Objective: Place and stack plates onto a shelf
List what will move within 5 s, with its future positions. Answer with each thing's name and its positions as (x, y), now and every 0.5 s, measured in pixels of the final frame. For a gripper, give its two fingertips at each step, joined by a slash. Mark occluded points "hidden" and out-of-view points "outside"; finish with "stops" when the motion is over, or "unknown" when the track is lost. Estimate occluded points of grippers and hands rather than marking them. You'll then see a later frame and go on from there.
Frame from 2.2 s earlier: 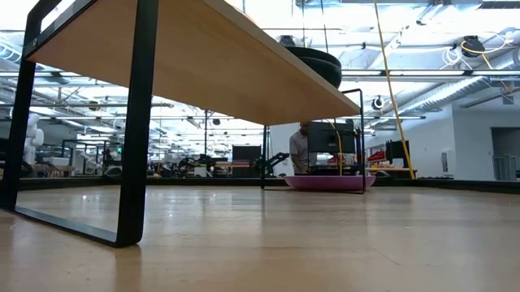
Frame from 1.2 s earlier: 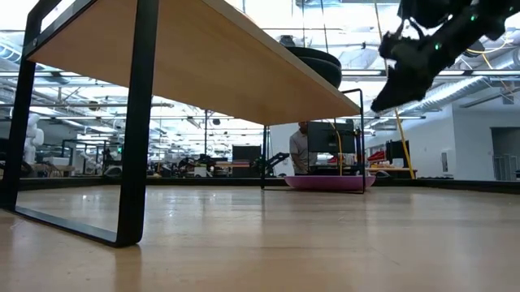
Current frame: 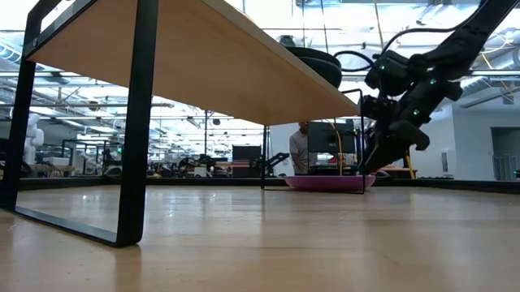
purple plate: (330, 182) (331, 182) (333, 182) (342, 181) (356, 147) (366, 84) (352, 47) (333, 27) (316, 18) (298, 9) (287, 8)
robot's left gripper: (140, 12)/outside (141, 12)/outside (141, 12)/outside (141, 11)/outside (142, 11)/outside (146, 16)/outside (145, 15)/outside (135, 7)/outside outside outside outside
robot's right gripper: (361, 171)/(357, 170) (365, 181)/(357, 178) (367, 189)/(358, 185) (363, 186)/(362, 186) (359, 150)/(359, 150) (364, 78)/(364, 78) (349, 18)/(349, 18) outside outside outside outside

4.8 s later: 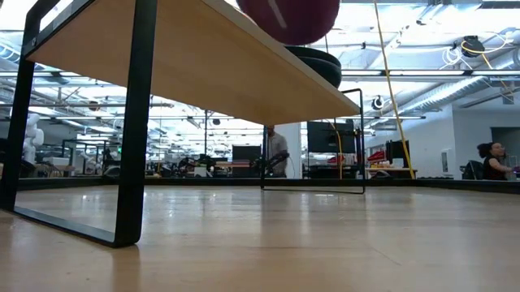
purple plate: (288, 4) (287, 13) (286, 22) (286, 30) (290, 40) (292, 56) stops
robot's right gripper: outside outside (273, 11)/(273, 11) (277, 14)/(277, 15) (275, 13)/(276, 17) outside outside outside outside outside outside

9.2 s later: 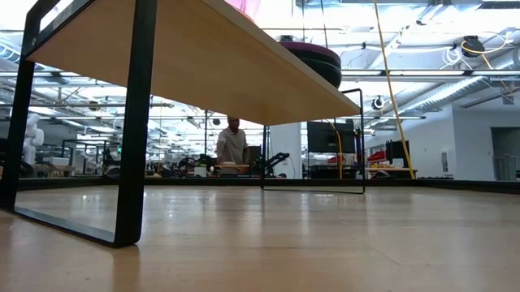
translucent pink plate: (222, 2) (217, 5) (212, 8) (212, 14) (214, 21) stops

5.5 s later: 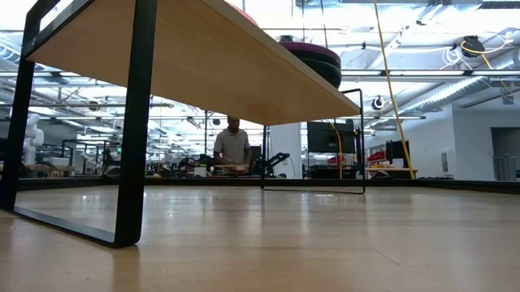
robot's left gripper: outside outside (139, 25)/(139, 24) (138, 44)/(137, 44) (129, 29)/(129, 29) (118, 38)/(118, 38) (118, 44)/(118, 44) (119, 51)/(118, 51) (119, 50)/(119, 50) (119, 50)/(119, 50) (119, 54)/(119, 54)
robot's right gripper: outside outside (396, 30)/(396, 30) (407, 50)/(407, 50) (411, 57)/(411, 57) (413, 58)/(413, 58) (415, 48)/(415, 48) (429, 56)/(429, 56) (423, 72)/(423, 72) (426, 73)/(426, 73) (420, 76)/(420, 76)

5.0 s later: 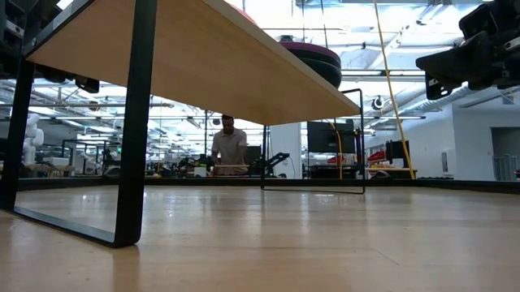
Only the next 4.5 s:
robot's left gripper: (119, 54)/(119, 54) (117, 52)/(117, 52) (112, 48)/(112, 48) (118, 64)/(118, 64) stops
robot's right gripper: (420, 76)/(420, 76) (416, 49)/(416, 49) stops

